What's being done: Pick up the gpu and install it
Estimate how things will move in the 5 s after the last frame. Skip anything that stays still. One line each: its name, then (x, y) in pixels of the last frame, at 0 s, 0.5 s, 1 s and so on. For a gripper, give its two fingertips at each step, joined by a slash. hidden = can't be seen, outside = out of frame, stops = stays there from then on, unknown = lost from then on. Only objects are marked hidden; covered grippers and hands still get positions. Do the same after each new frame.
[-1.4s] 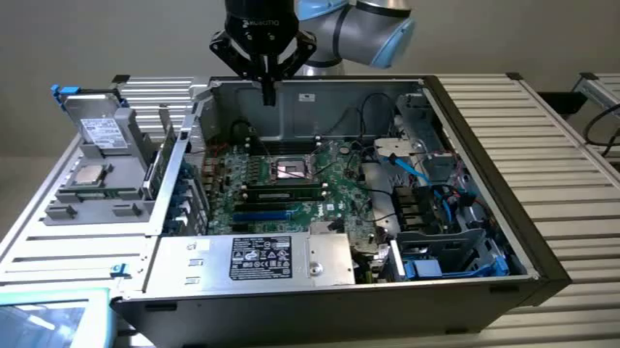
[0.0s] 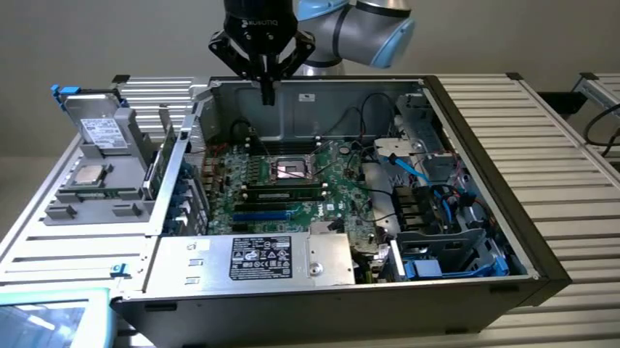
gripper: (269, 99)/(267, 99) (262, 97)/(251, 97) (254, 95)/(234, 95) (242, 94)/(223, 94) (230, 94)/(211, 94) (220, 95)/(201, 95) (205, 96)/(186, 96) (190, 96)/(170, 96) (175, 97)/(155, 97) (159, 97)/(140, 97) (145, 98)/(125, 98)

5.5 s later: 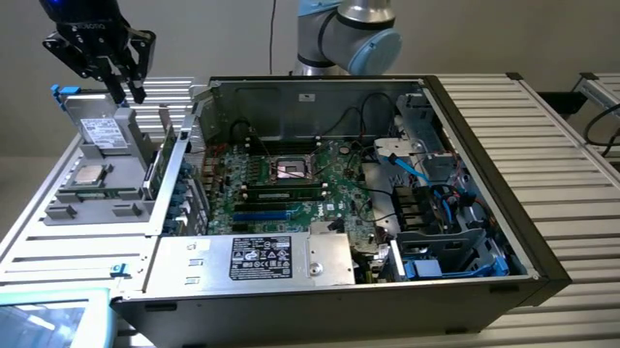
gripper: (140, 98)/(121, 98) (140, 98)/(121, 98) (140, 98)/(121, 98) (140, 98)/(121, 98) (140, 98)/(121, 98) (141, 101)/(122, 101) (143, 106)/(124, 106) (145, 111)/(126, 111) (147, 115)/(129, 115) (149, 120)/(131, 120) (150, 125)/(133, 125)

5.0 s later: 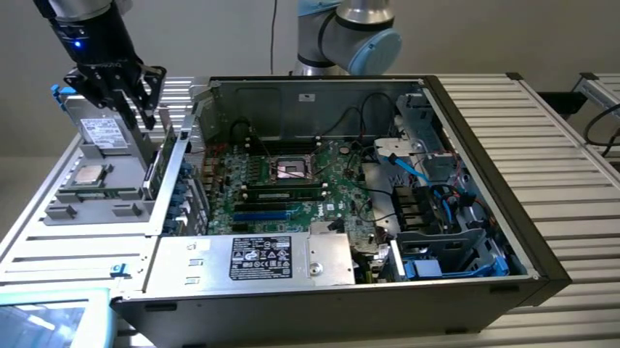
gripper: (150, 125)/(133, 125) (152, 129)/(135, 129) (156, 134)/(139, 134) (158, 138)/(141, 138) (154, 141)/(137, 141) (152, 146)/(136, 146) (155, 154)/(139, 154) (162, 157)/(146, 157) stops

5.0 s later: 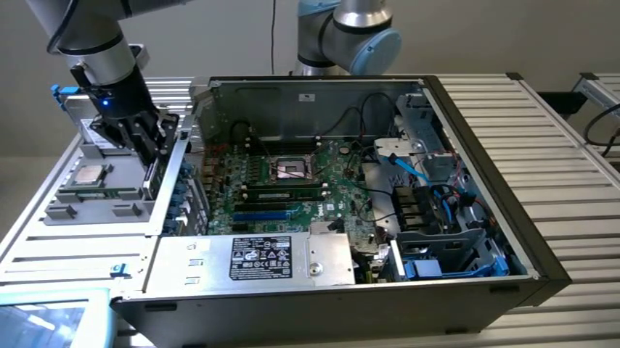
green graphics card: (159, 164) (159, 164) (159, 164) (159, 164) (159, 165) (159, 165) (159, 165) (157, 162) (155, 156) (151, 145) (147, 133)
gripper: (164, 161)/(148, 161) (165, 162)/(149, 162) (165, 163)/(149, 163) (165, 163)/(149, 163) (163, 163)/(150, 163) (162, 163)/(152, 163) (162, 163)/(151, 163) (161, 159)/(150, 159) (157, 148)/(147, 148) (153, 137)/(142, 137) (149, 126)/(138, 126)

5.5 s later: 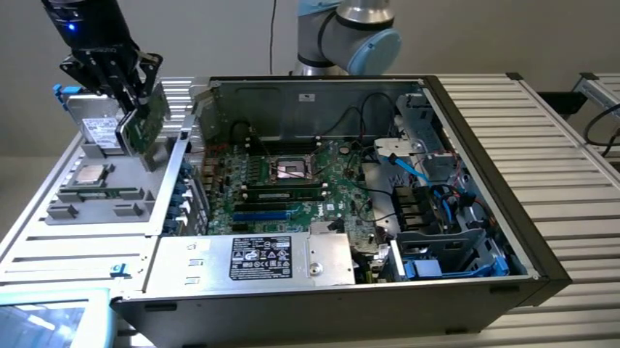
green graphics card: (142, 122) (138, 110) (133, 98) (128, 84) (122, 70) (116, 56) (110, 43) (108, 36) stops
gripper: (144, 115)/(133, 114) (139, 102)/(127, 102) (135, 90)/(122, 90) (131, 78)/(118, 78) (125, 64)/(112, 64) (119, 48)/(105, 48) (112, 31)/(98, 31) (108, 21)/(93, 21) stops

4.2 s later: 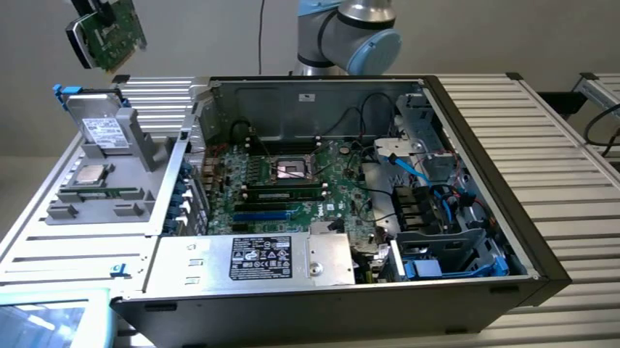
green graphics card: (107, 35) (106, 35) (106, 35) (106, 34) (106, 34) (105, 33) (105, 32) (103, 29) (100, 26) (97, 25) (93, 26)
gripper: (108, 21)/(93, 21) (107, 20)/(92, 21) (107, 19)/(91, 21) (107, 18)/(91, 20) (106, 17)/(91, 19) (106, 15)/(90, 18) (105, 14)/(89, 17) (103, 13)/(88, 17) (101, 13)/(86, 17) stops

